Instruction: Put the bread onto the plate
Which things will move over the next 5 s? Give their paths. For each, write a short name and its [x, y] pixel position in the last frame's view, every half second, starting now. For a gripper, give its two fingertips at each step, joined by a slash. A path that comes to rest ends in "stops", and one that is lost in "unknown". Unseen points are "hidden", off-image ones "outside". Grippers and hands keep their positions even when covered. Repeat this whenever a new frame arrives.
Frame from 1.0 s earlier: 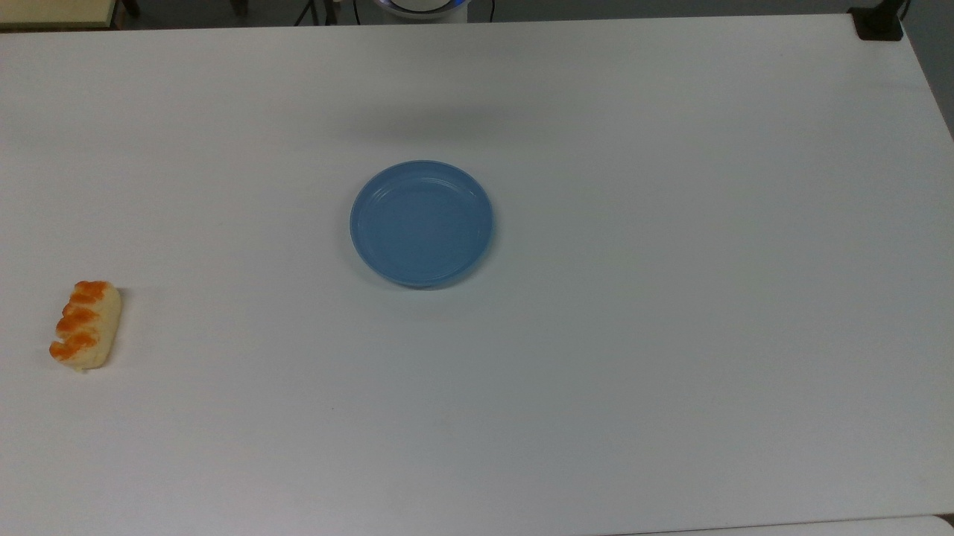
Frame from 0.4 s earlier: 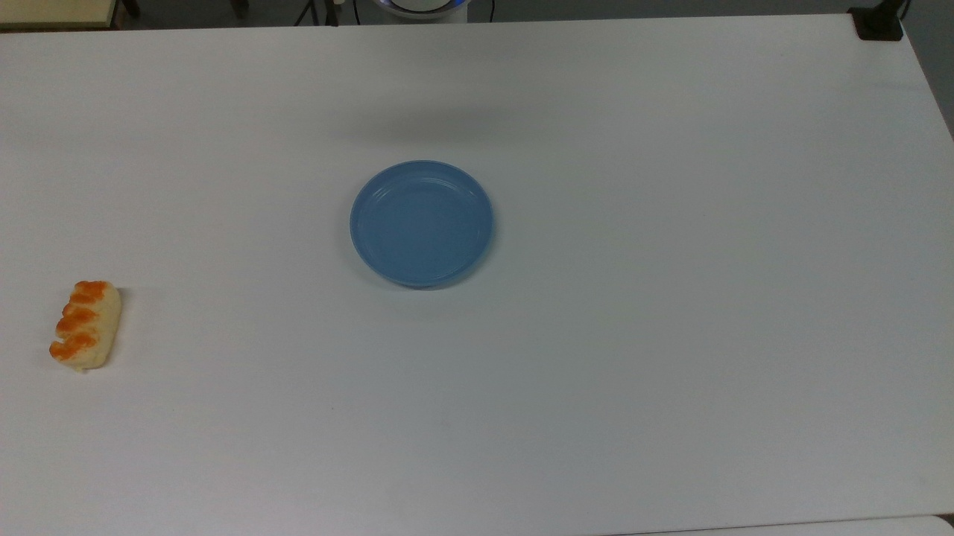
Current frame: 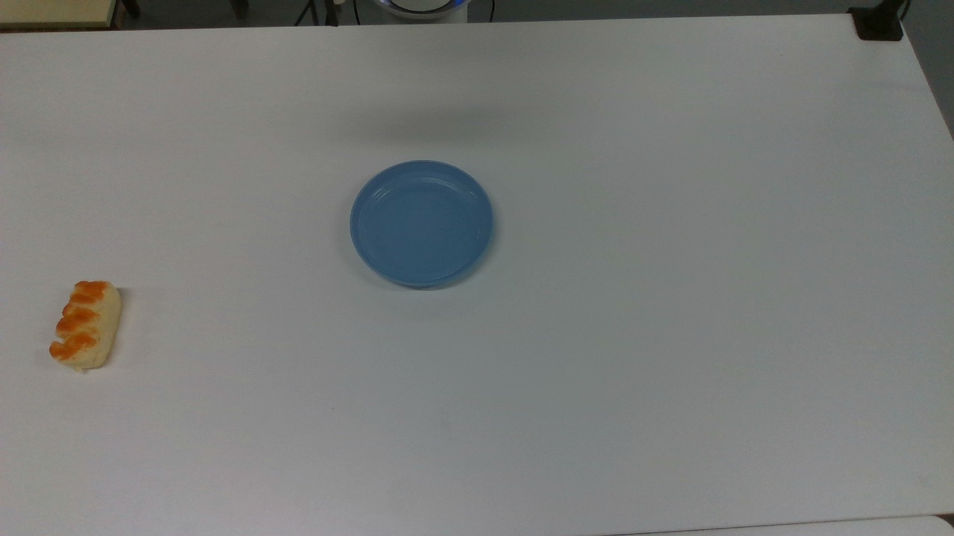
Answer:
bread roll: [86, 325] [86, 325] [86, 325] [86, 325] [86, 325] [86, 325] [86, 325] [86, 325] [85, 328] [118, 284] [256, 158]
gripper: [246, 12]/[332, 18] [246, 12]/[332, 18] [246, 13]/[332, 20] [210, 19]/[299, 20] [101, 99]/[190, 103] [54, 199]/[132, 216] [43, 256]/[103, 287] [55, 299]/[109, 331] [73, 318]/[94, 330] [90, 281]/[109, 291] [237, 140]/[259, 146]

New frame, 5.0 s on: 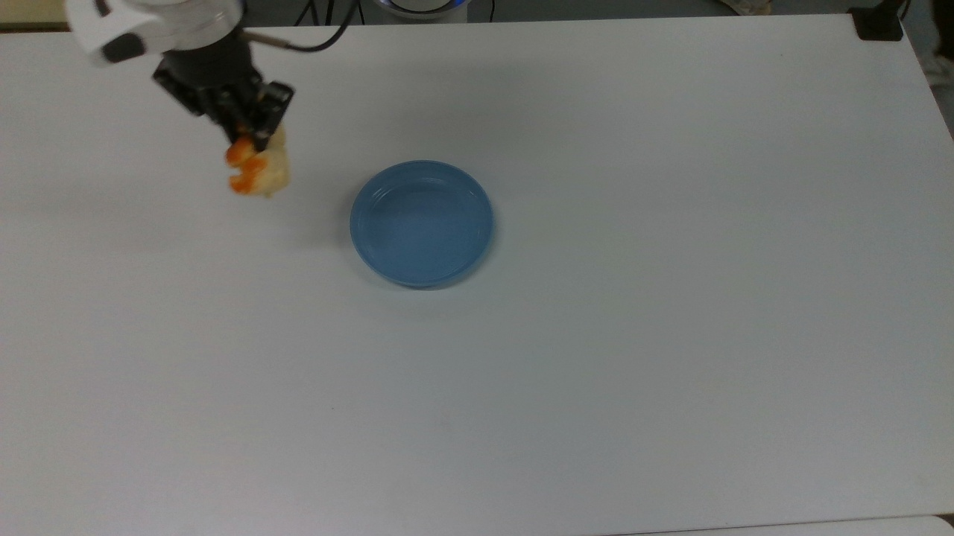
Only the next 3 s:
bread roll: [258, 156] [363, 129] [403, 163] [407, 197] [414, 206] stops
gripper: [239, 138]/[261, 144] [345, 111]/[368, 114] [388, 151]/[410, 155] [395, 195]/[414, 200] [385, 199]/[422, 209] [364, 176]/[429, 198] [244, 61]/[318, 95]

